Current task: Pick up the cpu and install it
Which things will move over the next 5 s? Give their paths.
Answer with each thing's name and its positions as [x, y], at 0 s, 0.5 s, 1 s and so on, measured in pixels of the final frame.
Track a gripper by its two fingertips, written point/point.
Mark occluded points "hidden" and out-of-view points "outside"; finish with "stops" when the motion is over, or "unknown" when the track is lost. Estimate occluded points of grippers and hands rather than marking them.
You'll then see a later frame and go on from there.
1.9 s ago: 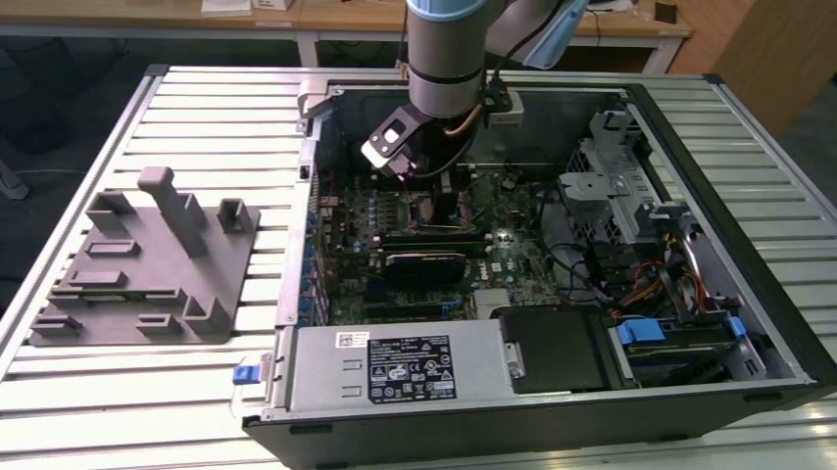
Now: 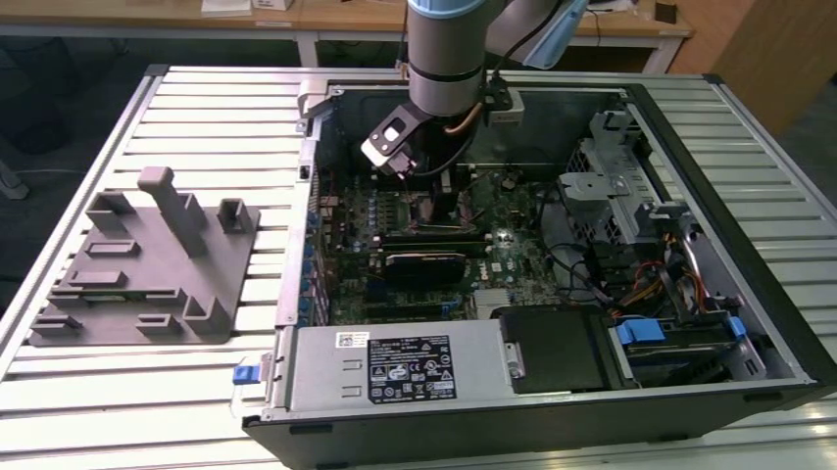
gripper: [439, 218]/[436, 195] [438, 214]/[436, 201] [438, 210]/[437, 205] stops

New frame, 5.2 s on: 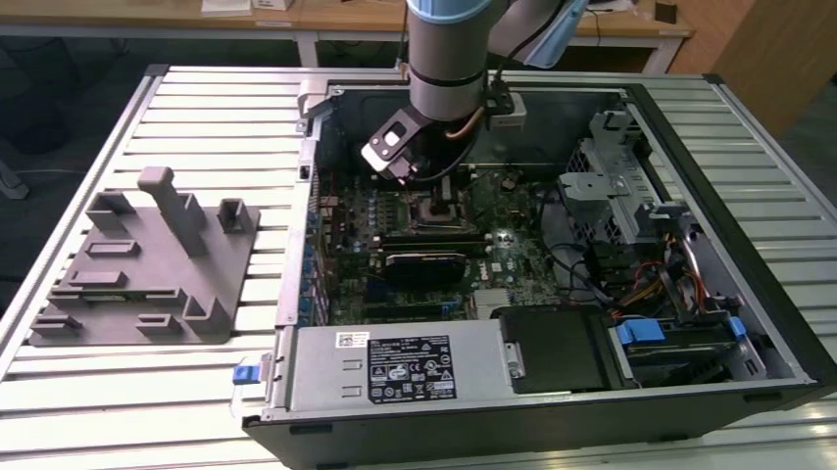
gripper: [438, 209]/[438, 208] [439, 202]/[439, 201] [440, 194]/[440, 194] [441, 187]/[441, 186] [441, 185]/[441, 185] [441, 184]/[441, 184] [441, 183]/[441, 182] [442, 180]/[442, 179] stops

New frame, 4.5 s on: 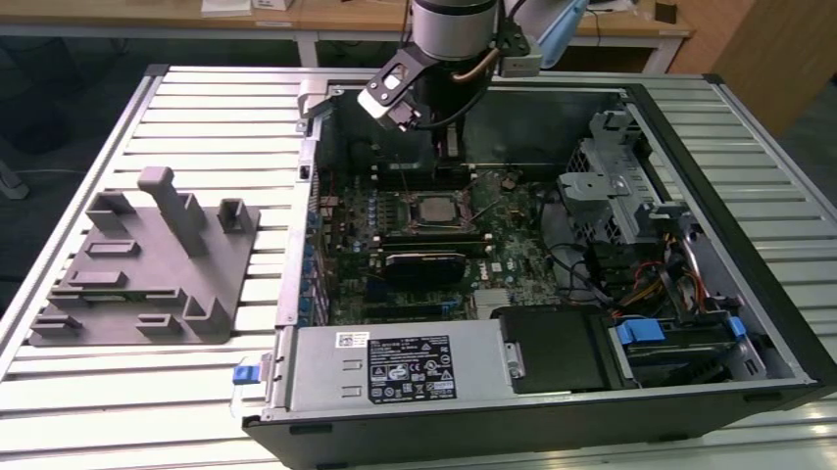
gripper: [442, 176]/[442, 176] [445, 176]/[445, 176] [448, 176]/[448, 176] [451, 176]/[451, 176] [454, 176]/[454, 176] [457, 176]/[457, 176] [463, 176]/[463, 176] [470, 176]/[470, 176] [477, 176]/[477, 175] [484, 176]/[484, 175] [491, 176]/[491, 175]

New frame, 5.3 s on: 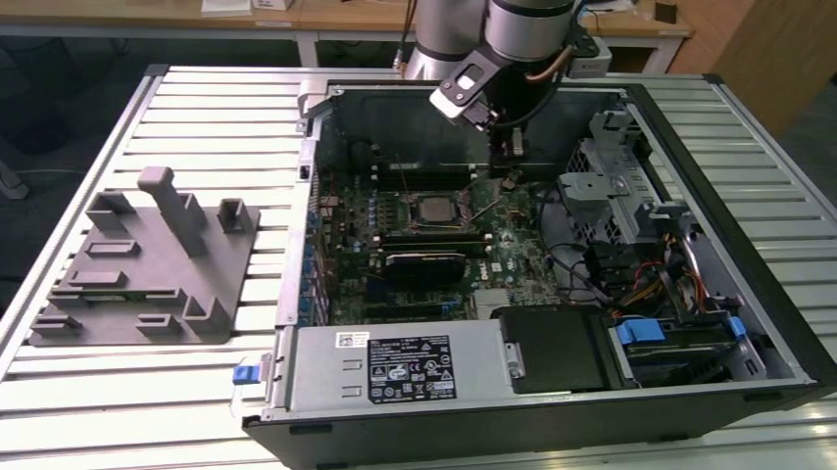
gripper: [496, 175]/[496, 175] [503, 175]/[503, 175] [508, 176]/[508, 176] [513, 178]/[513, 178] [513, 183]/[513, 182] [512, 188]/[511, 187] [509, 191]/[509, 191] [505, 194]/[505, 194] [501, 196]/[501, 196] [497, 197]/[497, 196] [489, 197]/[489, 197]

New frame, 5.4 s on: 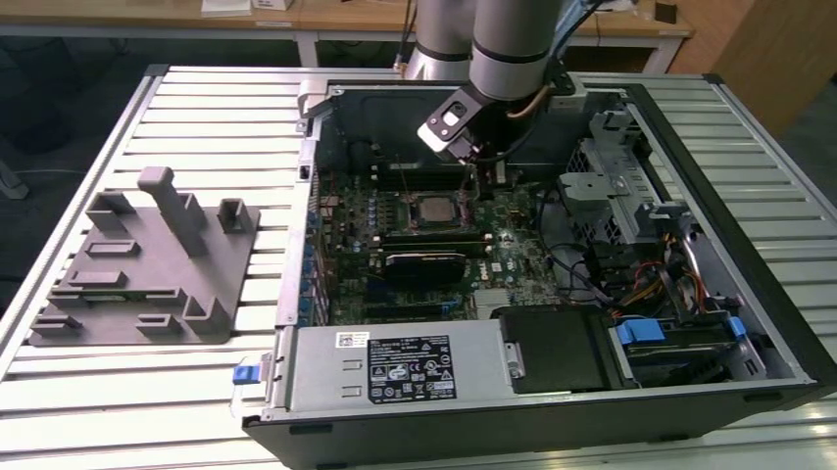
metal CPU socket load plate: [468, 195] [466, 195] [464, 195] [463, 195] [461, 195] [456, 197] [452, 200] [447, 203] [442, 206] stops
gripper: [481, 198]/[481, 197] [475, 198]/[475, 198] [472, 199]/[472, 198] [471, 199]/[471, 198] [470, 199]/[470, 199] [470, 199]/[470, 199] [463, 199]/[462, 199] [454, 200]/[454, 199] [447, 200]/[447, 200] stops

